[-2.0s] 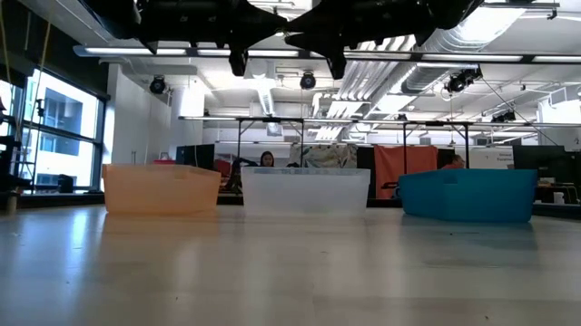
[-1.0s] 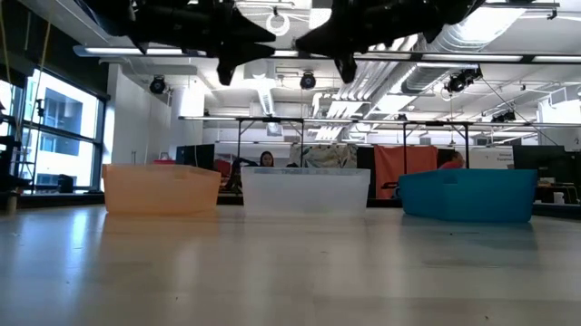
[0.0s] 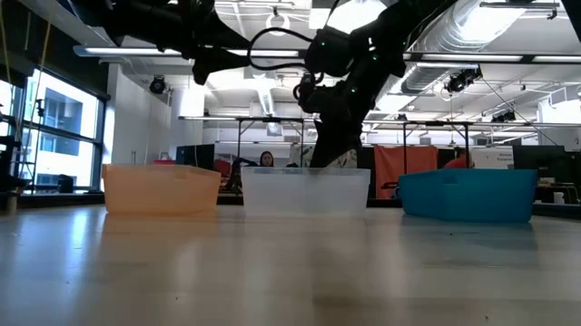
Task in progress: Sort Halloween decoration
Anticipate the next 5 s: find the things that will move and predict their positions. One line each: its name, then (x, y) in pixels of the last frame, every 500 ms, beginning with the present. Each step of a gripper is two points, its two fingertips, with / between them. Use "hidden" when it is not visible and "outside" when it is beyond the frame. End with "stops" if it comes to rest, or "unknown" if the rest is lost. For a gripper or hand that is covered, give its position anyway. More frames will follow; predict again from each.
robot's left gripper: (250, 63)/(251, 48) (245, 75)/(246, 62) (236, 60)/(237, 46) (242, 48)/(243, 33) (243, 52)/(244, 36) (246, 60)/(248, 43) (254, 138)/(261, 133) (251, 195)/(257, 194) (249, 206)/(253, 206) (252, 163)/(252, 163) (274, 79)/(274, 79)
robot's right gripper: (314, 171)/(314, 171) (312, 170)/(317, 173) (315, 124)/(319, 133) (345, 49)/(345, 63) (351, 78)/(358, 91) (359, 88)/(363, 100) (380, 103)/(388, 117) (363, 92)/(373, 110) (360, 93)/(371, 110) (355, 88)/(365, 106) (350, 81)/(358, 99)

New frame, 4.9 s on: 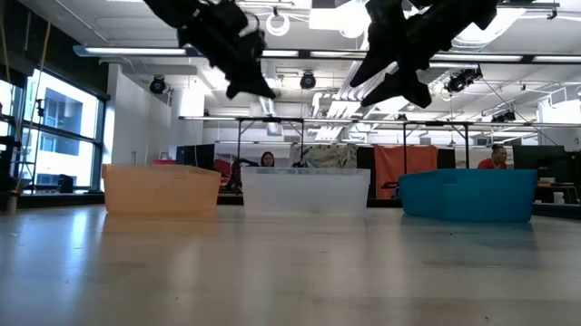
green toy spider: (274, 97) (270, 59) (271, 57) (274, 60) (280, 129) hidden hidden hidden hidden hidden hidden
robot's left gripper: (275, 93)/(275, 93) (265, 58)/(265, 58) (269, 62)/(269, 62) (268, 63)/(268, 63) (278, 131)/(278, 131) (288, 187)/(288, 187) (293, 186)/(294, 186) (282, 125)/(288, 121) (275, 140)/(285, 136) (286, 190)/(287, 189) (288, 198)/(288, 198)
robot's right gripper: (353, 87)/(362, 104) (339, 59)/(343, 79) (343, 31)/(345, 51) (342, 38)/(344, 56) (347, 42)/(349, 59) (351, 49)/(353, 66) (351, 50)/(354, 66) (351, 50)/(353, 66) (350, 53)/(353, 69) (349, 56)/(355, 73) (348, 60)/(357, 76)

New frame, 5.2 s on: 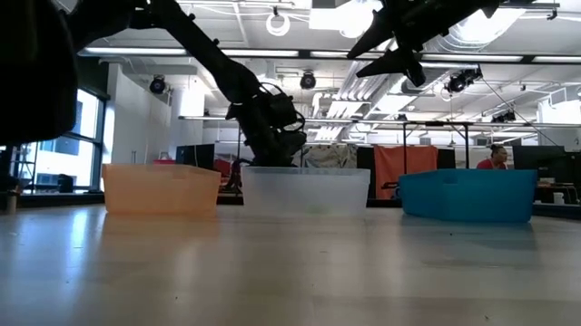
robot's left gripper: (290, 194)/(290, 194) (288, 202)/(288, 202) (281, 196)/(281, 196) (290, 199)/(290, 199) (282, 203)/(282, 203) (253, 207)/(253, 207) (241, 196)/(241, 196) (251, 191)/(252, 191) (248, 195)/(257, 194) (245, 206)/(251, 206) (248, 179)/(248, 179)

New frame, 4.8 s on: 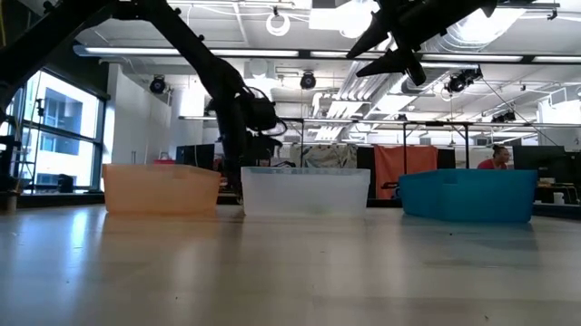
green toy spider: hidden (273, 134) (288, 43) (297, 6) (298, 3) (308, 44) hidden hidden hidden hidden hidden
robot's left gripper: (247, 198)/(247, 198) (266, 144)/(266, 144) (289, 34)/(289, 34) outside outside (311, 38)/(311, 38) (317, 136)/(317, 136) (313, 182)/(313, 181) (301, 112)/(306, 104) (268, 68)/(273, 54) (238, 54)/(244, 43)
robot's right gripper: (347, 60)/(357, 75) (348, 61)/(356, 75) (342, 27)/(344, 45) (343, 9)/(342, 30) (346, 11)/(344, 31) (362, 6)/(361, 24) (366, 25)/(367, 40) (365, 27)/(366, 42) (361, 32)/(363, 47) (360, 31)/(362, 47) (313, 109)/(325, 121)

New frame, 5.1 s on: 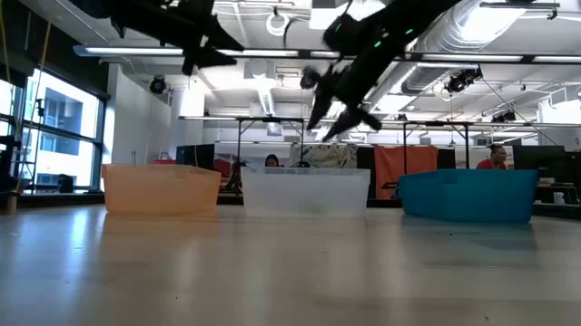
green toy spider: hidden hidden hidden hidden hidden (315, 129) (349, 74) (355, 50) (340, 82) hidden hidden
robot's left gripper: (237, 64)/(243, 53) (227, 83)/(234, 74) (225, 84)/(232, 76) (224, 86)/(231, 78) (224, 86)/(230, 79) (229, 77)/(234, 68) (259, 38)/(262, 20) (266, 10)/outside outside outside outside
robot's right gripper: (309, 133)/(323, 143) (297, 193)/(313, 198) (301, 206)/(317, 209) (313, 207)/(313, 208) (306, 177)/(306, 177) (321, 133)/(321, 133) (359, 69)/(359, 69) (363, 53)/(363, 53) (341, 106)/(341, 106) (336, 184)/(336, 184) (334, 184)/(336, 185)

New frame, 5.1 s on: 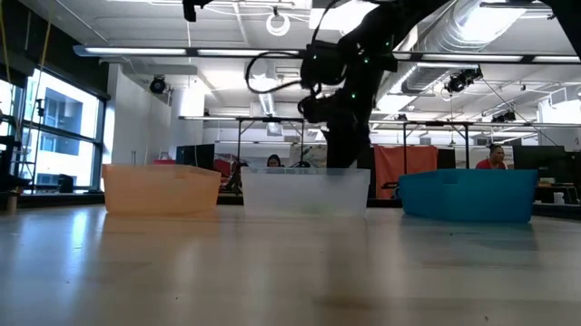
robot's left gripper: outside (248, 2)/outside (281, 110)/(290, 104) (285, 185)/(286, 184) (291, 188)/(291, 188) (293, 199)/(293, 199) (283, 206)/(283, 206) (250, 201)/(250, 201) (262, 173)/(262, 173) (263, 191)/(263, 191) (267, 197)/(267, 197)
robot's right gripper: (330, 177)/(335, 178) (343, 93)/(348, 101) (378, 100)/(387, 111) (387, 107)/(389, 109) stops

